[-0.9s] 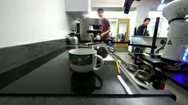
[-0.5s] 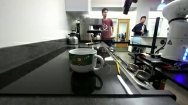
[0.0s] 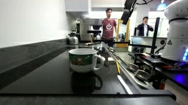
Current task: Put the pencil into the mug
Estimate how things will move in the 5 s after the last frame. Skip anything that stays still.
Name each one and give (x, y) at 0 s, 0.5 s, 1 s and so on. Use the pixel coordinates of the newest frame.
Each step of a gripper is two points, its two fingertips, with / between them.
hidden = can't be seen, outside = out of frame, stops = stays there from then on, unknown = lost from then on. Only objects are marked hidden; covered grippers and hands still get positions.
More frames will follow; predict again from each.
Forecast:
yellow pencil: (118, 66) (118, 66) (118, 66) (118, 66) (118, 66) (118, 66) (118, 66) (118, 66) (118, 66) (119, 66) (122, 66)
gripper: (124, 24)/(123, 19) (126, 36)/(119, 37) (132, 48)/(121, 51) (130, 59)/(114, 59) (126, 59)/(108, 56) (120, 58)/(107, 55) (120, 59)/(106, 57) (122, 59)/(107, 57) (126, 60)/(111, 59) (124, 62)/(113, 62) (120, 63)/(116, 63)

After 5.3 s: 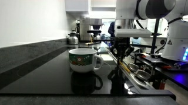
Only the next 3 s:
yellow pencil: (124, 66) (124, 62) (113, 48) (99, 35) (88, 29) (86, 39) (84, 49)
gripper: (120, 63)/(118, 63) (117, 59)/(115, 59) (109, 46)/(107, 45) (96, 32)/(94, 31) (88, 20)/(86, 19) (92, 35)/(90, 35) (91, 39)/(87, 38)

